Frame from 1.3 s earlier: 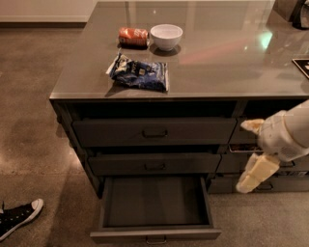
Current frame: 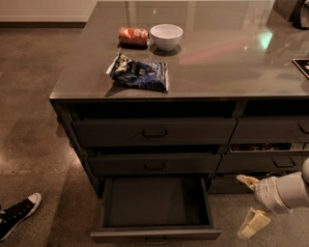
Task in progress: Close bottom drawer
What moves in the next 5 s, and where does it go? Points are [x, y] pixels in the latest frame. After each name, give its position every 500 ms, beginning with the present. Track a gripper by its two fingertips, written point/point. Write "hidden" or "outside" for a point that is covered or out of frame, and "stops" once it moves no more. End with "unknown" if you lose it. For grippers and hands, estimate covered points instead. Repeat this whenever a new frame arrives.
robot gripper with yellow fingers: [238, 177]/[241, 236] [239, 199]/[244, 245] [238, 208]/[242, 245] [236, 211]/[240, 245] [231, 223]/[234, 245] [224, 238]/[227, 245] [217, 245]/[218, 245] [211, 245]/[212, 245] [205, 245]/[205, 245] [200, 244]/[200, 245] [196, 240]/[196, 243]

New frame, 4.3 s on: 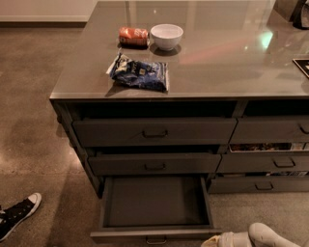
dark gray drawer: [156, 209] [156, 209] [156, 209] [156, 207] [155, 203] [155, 196] [155, 192] stops
robot gripper with yellow fingers: [201, 245]/[201, 245] [197, 242]/[197, 244] [194, 238]/[194, 244] [192, 234]/[191, 245] [193, 224]/[193, 245] [199, 213]/[192, 245] [200, 212]/[192, 245] [200, 212]/[191, 245] [196, 210]/[189, 238] [190, 209]/[187, 225] [185, 208]/[184, 212]

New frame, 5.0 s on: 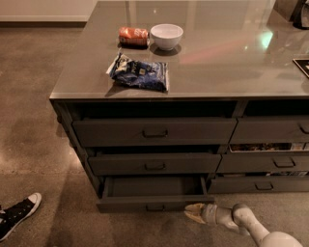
dark gray drawer: [155, 192] [155, 190] [155, 188] [155, 186] stops
robot gripper with yellow fingers: [185, 208]/[184, 212] [188, 201]/[184, 222] [190, 195]/[183, 224] [192, 189]/[182, 223] [191, 186]/[181, 221] [191, 185]/[182, 220] [198, 188]/[187, 222] [204, 190]/[193, 225] [209, 191]/[198, 227] [216, 192]/[204, 231] [225, 195]/[209, 235]

